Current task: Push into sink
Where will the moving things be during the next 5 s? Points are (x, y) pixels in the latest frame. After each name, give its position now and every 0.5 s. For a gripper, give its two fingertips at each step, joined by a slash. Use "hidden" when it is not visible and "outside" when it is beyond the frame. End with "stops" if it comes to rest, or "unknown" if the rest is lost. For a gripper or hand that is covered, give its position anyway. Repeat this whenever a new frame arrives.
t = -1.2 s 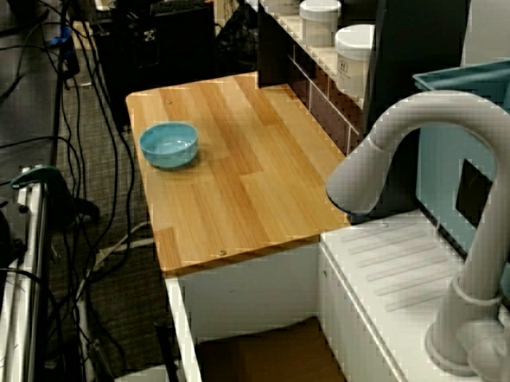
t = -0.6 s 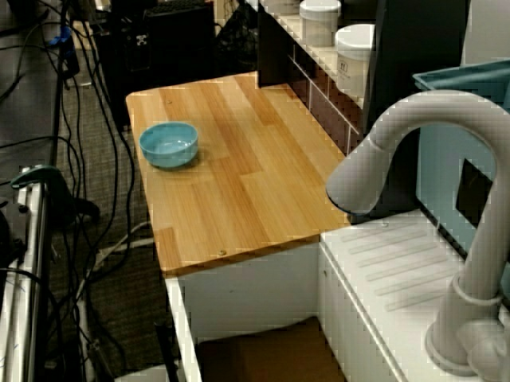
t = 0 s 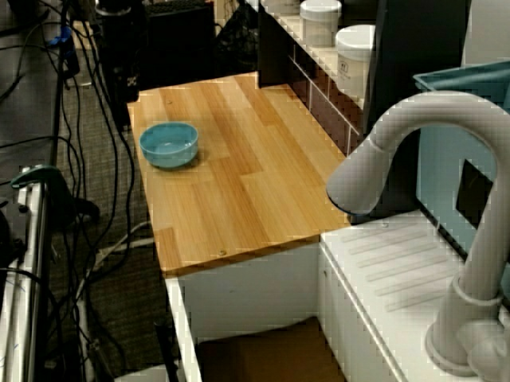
teal bowl: (169, 145) (169, 145) (169, 145) (169, 145) (174, 150) (181, 157) (183, 165) (186, 173) (188, 180) (189, 186) (195, 209)
black robot gripper: (127, 100)/(116, 86) (135, 116)/(122, 101) (141, 120)/(128, 104) (141, 123)/(129, 106) (154, 130)/(140, 113) (165, 137)/(150, 120) (161, 142)/(148, 123) (156, 146)/(145, 126) (163, 158)/(153, 135) (186, 179)/(175, 153) (203, 214)/(194, 182)

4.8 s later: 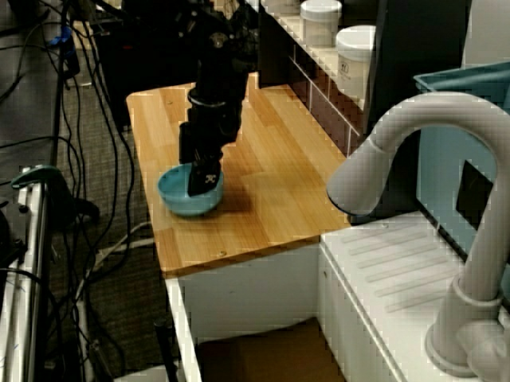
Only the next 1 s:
teal bowl: (190, 189) (202, 238) (266, 363)
black robot gripper: (200, 193)/(189, 163) (208, 246)/(201, 211) (220, 279)/(214, 243)

